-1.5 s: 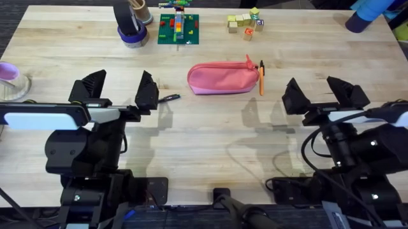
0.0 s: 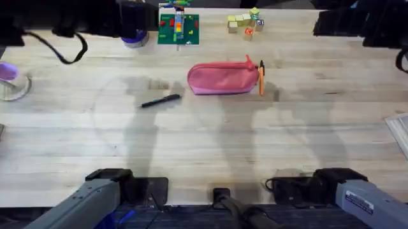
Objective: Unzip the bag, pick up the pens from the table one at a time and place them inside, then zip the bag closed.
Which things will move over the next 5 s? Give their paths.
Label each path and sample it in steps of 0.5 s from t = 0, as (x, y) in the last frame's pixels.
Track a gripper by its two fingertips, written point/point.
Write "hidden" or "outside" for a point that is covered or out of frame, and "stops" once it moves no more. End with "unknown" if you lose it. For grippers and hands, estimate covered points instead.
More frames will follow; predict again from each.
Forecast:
robot's left gripper: (109, 15)/(150, 19) (155, 45)/(171, 77) (164, 40)/(175, 76) (177, 51)/(183, 78) (195, 62)/(195, 87) (202, 67)/(202, 77) (203, 72)/(203, 72) stops
robot's right gripper: (321, 26)/(363, 28) (321, 25)/(363, 28) (321, 25)/(363, 28) (321, 25)/(363, 28) (321, 25)/(363, 28) (321, 25)/(363, 28) (314, 34)/(355, 34) (282, 39)/(309, 39) (274, 39)/(298, 42) (262, 45)/(286, 46) (250, 56)/(274, 54)

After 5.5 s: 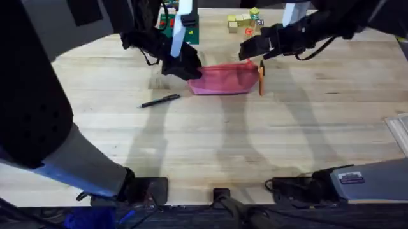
robot's left gripper: (203, 72)/(203, 72) (203, 72)/(203, 72) (203, 72)/(203, 73) (203, 72)/(203, 73) (203, 73)/(203, 73) (203, 73)/(203, 73) (202, 72)/(202, 73) (202, 73)/(202, 73) (203, 73)/(203, 73) (204, 60)/(203, 86) (190, 41)/(196, 69)
robot's right gripper: (241, 56)/(264, 55) (239, 60)/(256, 60) (247, 60)/(248, 60) (247, 60)/(247, 60) (239, 57)/(239, 57) (210, 63)/(211, 63) (193, 62)/(193, 62) (192, 63)/(216, 67) (224, 67)/(252, 57) (232, 65)/(259, 47) (236, 54)/(260, 24)

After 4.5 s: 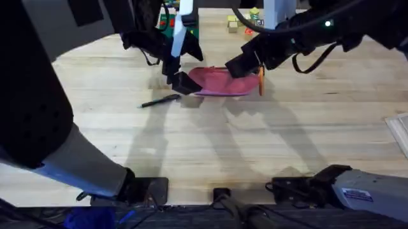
robot's left gripper: (204, 60)/(203, 86) (190, 41)/(196, 69) (169, 40)/(181, 70) (167, 40)/(180, 70) stops
robot's right gripper: (232, 65)/(259, 47) (236, 54)/(260, 24) (241, 62)/(253, 30) (239, 58)/(246, 25) (243, 41)/(243, 41) (236, 55)/(236, 55) (229, 69)/(229, 69) (225, 69)/(225, 69) (223, 73)/(223, 69) (225, 86)/(226, 64) (229, 75)/(237, 51)

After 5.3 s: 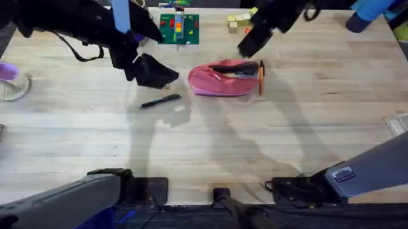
orange pen: (261, 78) (261, 78) (261, 78) (261, 78) (261, 78) (261, 78) (261, 78) (265, 72) (280, 51) (272, 49) (258, 51)
robot's right gripper: (242, 51)/(261, 30) (276, 17)/(309, 19) (276, 7)/(308, 19) (264, 28)/(293, 40) (257, 50)/(279, 65) (252, 60)/(275, 72) (263, 68)/(270, 71) (270, 70)/(270, 70) (293, 39)/(293, 39) (290, 44)/(290, 45) (277, 41)/(278, 41)

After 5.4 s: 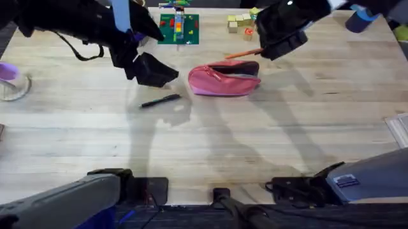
orange pen: (247, 53) (245, 58) (240, 64) (235, 68) (229, 71) (223, 76) stops
robot's left gripper: (164, 39)/(178, 70) (164, 39)/(178, 70) (164, 39)/(178, 70) (164, 39)/(178, 70) (164, 39)/(178, 70) (164, 39)/(178, 70) (164, 39)/(178, 70) (164, 39)/(178, 70) (163, 40)/(176, 70) (148, 57)/(161, 87) (144, 57)/(156, 88)
robot's right gripper: (266, 49)/(266, 49) (259, 55)/(259, 55) (256, 63)/(256, 63) (251, 68)/(251, 68) (242, 68)/(242, 68) (233, 72)/(234, 75) (227, 61)/(241, 85) (230, 41)/(251, 66) (228, 41)/(262, 46) (228, 44)/(262, 43) (230, 44)/(264, 43)

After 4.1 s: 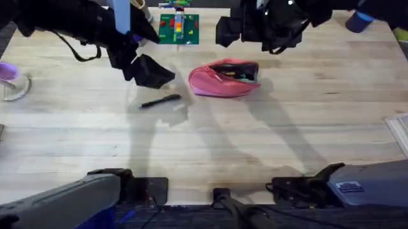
black pen: (160, 101) (160, 101) (160, 101) (160, 101) (160, 101) (160, 101) (160, 102) (163, 98) (176, 65) (219, 45) (249, 47)
robot's left gripper: (160, 42)/(174, 72) (146, 57)/(159, 87) (145, 59)/(156, 90) (152, 80)/(160, 107) (161, 94)/(165, 118) (161, 98)/(166, 119) (162, 104)/(162, 104) (161, 108)/(161, 108) (173, 64)/(173, 64) (221, 43)/(221, 43) (250, 44)/(250, 44)
robot's right gripper: (228, 42)/(262, 45) (229, 43)/(263, 43) (230, 44)/(264, 43) (231, 43)/(265, 43) (234, 41)/(270, 40) (236, 37)/(273, 37) (236, 37)/(273, 37) (245, 28)/(284, 28) (258, 28)/(300, 27) (278, 24)/(325, 22) (299, 15)/(349, 14)

